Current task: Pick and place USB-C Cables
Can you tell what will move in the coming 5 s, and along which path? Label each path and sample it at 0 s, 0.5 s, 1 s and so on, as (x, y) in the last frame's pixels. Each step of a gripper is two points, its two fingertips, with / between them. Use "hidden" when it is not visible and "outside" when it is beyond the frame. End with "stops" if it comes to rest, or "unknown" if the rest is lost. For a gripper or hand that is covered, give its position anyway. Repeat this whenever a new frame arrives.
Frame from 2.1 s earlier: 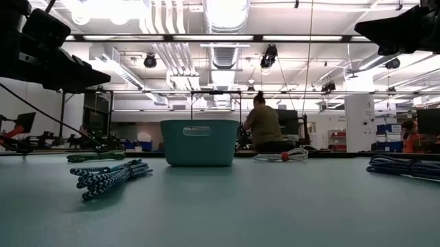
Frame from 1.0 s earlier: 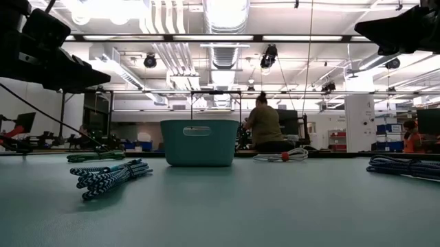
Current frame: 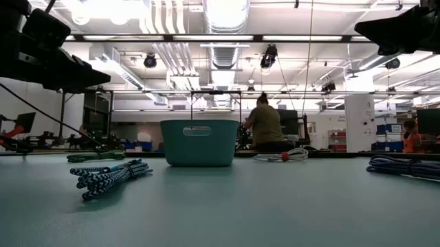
left gripper: (110, 80)/(110, 76) (112, 65)/(112, 61) (112, 47)/(112, 43) (108, 16)/(107, 12) (100, 0)/(99, 0) (122, 40)/(122, 37) (131, 34)/(131, 31) (120, 79)/(122, 76) (107, 116)/(110, 113) (105, 136)/(110, 134) (103, 149)/(110, 147)
right gripper: (355, 29)/(356, 25) (355, 28)/(357, 24) (356, 24)/(358, 19) (362, 4)/(364, 0) (368, 0)/(371, 0) stops

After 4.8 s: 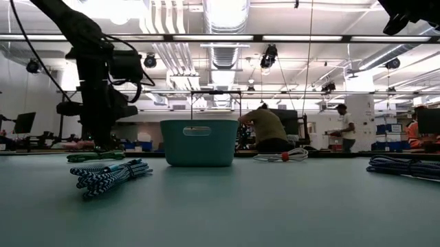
green braided cable bundle: (96, 156) (96, 156) (96, 156) (96, 156) (97, 156) (97, 157) (118, 136) (144, 110) (170, 86) (189, 72) (209, 73)
left gripper: (104, 148)/(111, 146) (100, 150)/(110, 149) (95, 153)/(109, 153) (94, 158)/(107, 159) (96, 158)/(104, 160) (97, 158)/(103, 160) (118, 137)/(123, 137) (144, 110)/(148, 108) (170, 86)/(174, 84) (189, 74)/(193, 70) (208, 74)/(213, 71)

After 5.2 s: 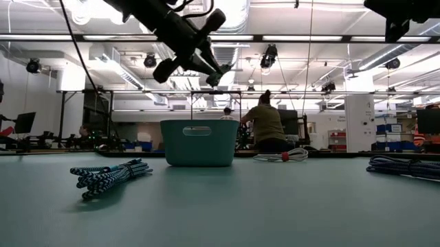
green braided cable bundle: (219, 75) (219, 90) (209, 103) (205, 119) (203, 127) hidden hidden hidden hidden hidden hidden
left gripper: (217, 76)/(222, 73) (218, 91)/(223, 88) (206, 104)/(211, 100) (201, 119)/(207, 116) (201, 127)/(207, 124) (198, 134)/(205, 132) (196, 138)/(205, 136) (195, 139)/(207, 135) (197, 136)/(208, 132) (203, 109)/(212, 104) (208, 73)/(214, 67)

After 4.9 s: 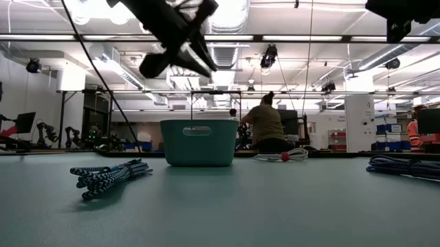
light blue and black zigzag cable bundle: (111, 178) (111, 178) (111, 178) (111, 178) (111, 178) (111, 178) (111, 178) (111, 178) (104, 177) (86, 174) (109, 158)
left gripper: (210, 76)/(216, 70) (199, 62)/(206, 54) (151, 71)/(162, 61) (127, 107)/(138, 100) (111, 137)/(127, 131) (110, 161)/(133, 151) (109, 173)/(137, 168) (113, 173)/(144, 172) (115, 174)/(134, 174) (123, 174)/(131, 175) (143, 156)/(150, 157)
right gripper: (365, 7)/(367, 3) (364, 5)/(366, 1) (362, 3)/(364, 0) (361, 1)/(363, 0) stops

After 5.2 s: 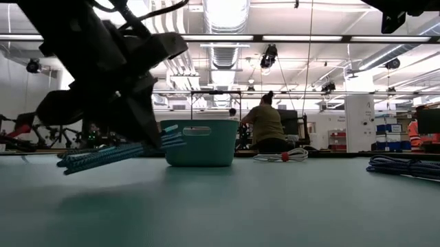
light blue and black zigzag cable bundle: (122, 151) (161, 101) (200, 49) (211, 53) (216, 70) (215, 83) (210, 93) (209, 100) (213, 103) (208, 109) (197, 120)
left gripper: (153, 147)/(159, 148) (188, 95)/(195, 94) (220, 42)/(226, 39) (225, 49)/(231, 45) (223, 70)/(228, 67) (218, 84)/(223, 81) (209, 95)/(214, 91) (207, 102)/(212, 99) (213, 105)/(219, 103) (210, 110)/(216, 110) (200, 119)/(205, 120)

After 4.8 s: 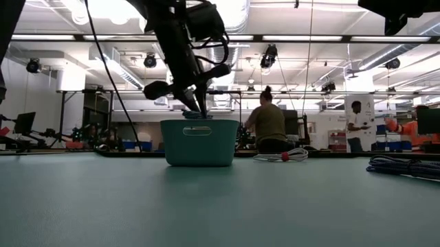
light blue and black zigzag cable bundle: (197, 116) (197, 126) (197, 128) (197, 130) (196, 132) (196, 134) hidden hidden hidden hidden hidden
left gripper: (200, 116)/(206, 117) (199, 124)/(204, 124) (198, 128)/(203, 128) (197, 132)/(202, 132) (196, 134)/(201, 134) (194, 138)/(200, 137) (192, 143)/(199, 141) (192, 143)/(199, 141) (192, 144)/(198, 143) (189, 148)/(197, 147) (188, 148)/(199, 147)

